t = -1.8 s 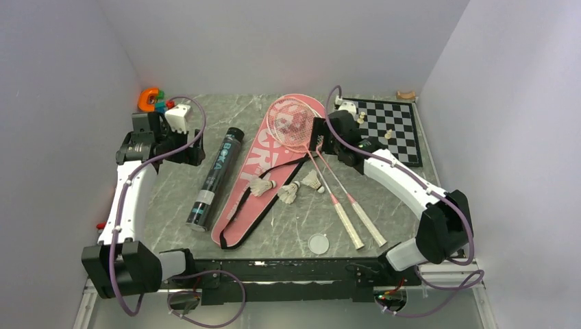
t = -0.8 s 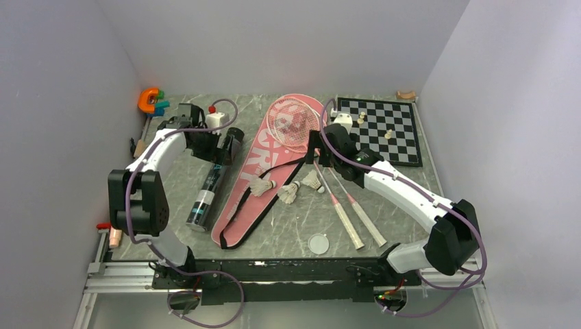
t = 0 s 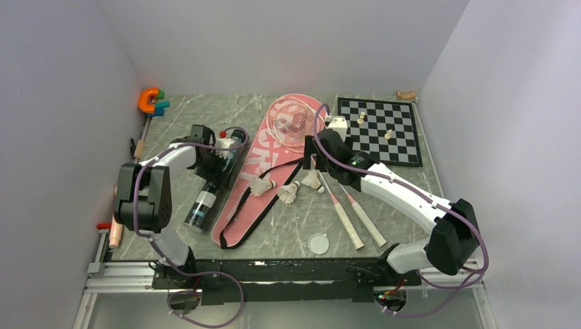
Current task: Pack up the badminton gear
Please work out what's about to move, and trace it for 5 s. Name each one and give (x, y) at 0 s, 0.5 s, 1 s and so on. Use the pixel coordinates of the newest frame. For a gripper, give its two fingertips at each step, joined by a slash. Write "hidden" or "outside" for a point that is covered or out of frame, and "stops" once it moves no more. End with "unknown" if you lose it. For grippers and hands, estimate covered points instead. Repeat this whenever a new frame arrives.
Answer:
black shuttlecock tube: (216, 180) (210, 185) (196, 182) (187, 188) (185, 195) (188, 195) (196, 195) (205, 189) (214, 187) (218, 184) (219, 183)
white feather shuttlecock: (261, 186) (261, 186) (261, 186) hidden hidden hidden (277, 141) (303, 137) (302, 142) (294, 139) (287, 140)
robot's left gripper: (212, 179)/(228, 188) (206, 184)/(219, 194) (198, 182)/(212, 192) (183, 192)/(198, 202) (179, 193)/(194, 204) (182, 192)/(197, 204) (191, 191)/(203, 206) (199, 185)/(207, 203) (207, 184)/(214, 204) (212, 179)/(217, 200) (213, 177)/(219, 198)
robot's right gripper: (308, 159)/(335, 159) (306, 161)/(333, 161) (297, 164)/(324, 162) (250, 182)/(274, 173) (254, 182)/(272, 174) (265, 177)/(269, 176) (274, 154)/(275, 154) (309, 133)/(310, 133) (305, 139)/(306, 139) (297, 133)/(298, 133) (278, 141)/(278, 141)

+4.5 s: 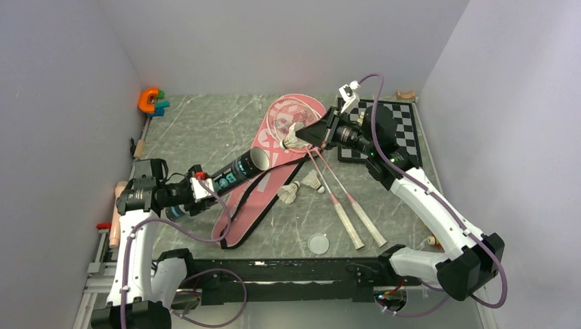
white feather shuttlecock: (293, 138) (286, 141) (280, 143) (274, 145) hidden hidden (260, 161) (259, 161) hidden hidden hidden
robot's right gripper: (296, 132)/(297, 133) (276, 142)/(276, 142) (276, 138)/(276, 137) (272, 143)/(272, 142) (264, 150)/(265, 150) (254, 157)/(266, 154) (268, 154)/(284, 149) (267, 156)/(282, 152) (259, 164)/(273, 159) (265, 148)/(285, 144) (296, 160)/(317, 161)

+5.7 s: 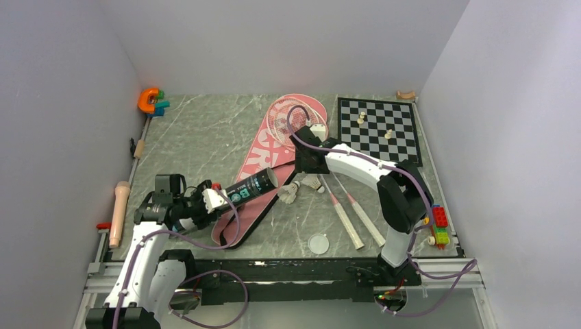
white feather shuttlecock: (313, 182) (313, 182) (307, 176) (300, 151) (292, 157) (289, 159) (280, 165) (274, 167) (273, 167) (275, 171) hidden
robot's left gripper: (215, 197)/(221, 216) (215, 197)/(221, 216) (215, 197)/(221, 216) (218, 196)/(224, 215) (226, 197)/(230, 218) (228, 193)/(232, 213) stops
robot's right gripper: (303, 169)/(320, 170) (312, 170)/(316, 171) (314, 166)/(314, 166) (312, 137)/(312, 137) (302, 149)/(302, 149) (298, 145)/(298, 145) (289, 151)/(289, 151) (282, 159)/(287, 158) (278, 162)/(286, 160) (280, 168)/(291, 165) (272, 173)/(283, 168)

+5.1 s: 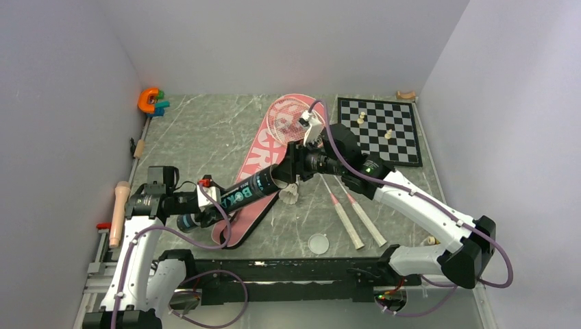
black shuttlecock tube: (230, 198) (232, 197) (228, 195) (226, 190) (225, 190) (225, 193) (228, 207) (228, 211) (229, 207) stops
white feather shuttlecock: (289, 193) (289, 193) (289, 193) (289, 193) (289, 193) (289, 192) (309, 173) (305, 204) (296, 206) (290, 204) (283, 197)
robot's right gripper: (272, 173)/(283, 169) (268, 173)/(284, 169) (307, 158)/(324, 158) (294, 195)/(312, 191) (291, 198)/(304, 194) (299, 191)/(301, 191) (316, 174)/(316, 174) (313, 202)/(313, 202) (305, 206)/(305, 205) (297, 202)/(297, 202) (284, 193)/(288, 190)

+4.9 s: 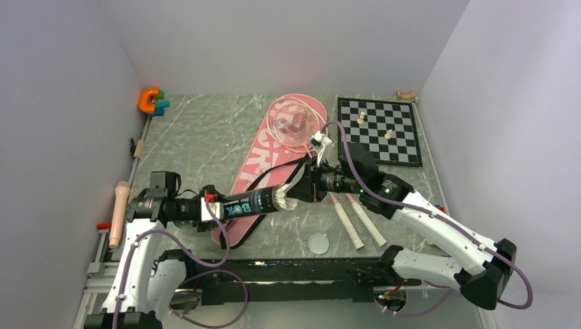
round translucent tube lid: (318, 244) (318, 244) (318, 244) (318, 244) (318, 244) (318, 244) (318, 244) (315, 236) (308, 212) (301, 188) (290, 188)
robot's left gripper: (227, 199)/(227, 220) (227, 199)/(228, 221) (228, 199)/(229, 221) (228, 198)/(230, 220) (229, 197)/(231, 218) (224, 195)/(229, 215) (221, 193)/(226, 212) (219, 190)/(224, 209) (219, 190)/(224, 209) (224, 194)/(226, 215) (228, 201)/(227, 222)
robot's right gripper: (287, 193)/(289, 191) (283, 192)/(292, 186) (286, 189)/(297, 182) (279, 195)/(290, 188) (283, 183)/(298, 175) (310, 197)/(327, 195) (302, 237)/(318, 233) (304, 245)/(313, 241) (309, 240)/(309, 240) (303, 183)/(303, 183) (285, 195)/(285, 195)

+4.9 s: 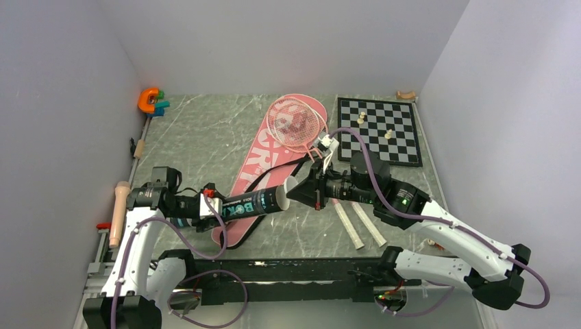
black shuttlecock tube: (230, 207) (230, 207) (230, 207) (231, 207) (232, 208) (232, 207) (230, 205) (228, 205) (228, 207) (229, 199) (222, 177)
round translucent tube lid: (290, 187) (288, 191) (285, 194) (283, 197) (283, 199) (282, 195) (277, 193) (272, 192) (271, 194) (266, 177) (261, 139)
robot's left gripper: (227, 201)/(227, 222) (228, 200)/(228, 221) (228, 201)/(228, 222) (228, 201)/(228, 223) (228, 202)/(228, 224) (229, 201)/(229, 223) (228, 199)/(228, 221) (224, 200)/(225, 221) (224, 203)/(225, 224) (223, 199)/(227, 219) (225, 181)/(231, 199)
robot's right gripper: (287, 193)/(287, 193) (281, 201)/(281, 201) (277, 202)/(277, 202) (279, 204)/(279, 201) (285, 196)/(287, 192) (288, 189)/(288, 189) (280, 185)/(280, 185) (267, 190)/(267, 190) (268, 189)/(268, 189) (262, 182)/(262, 182) (282, 154)/(295, 150)

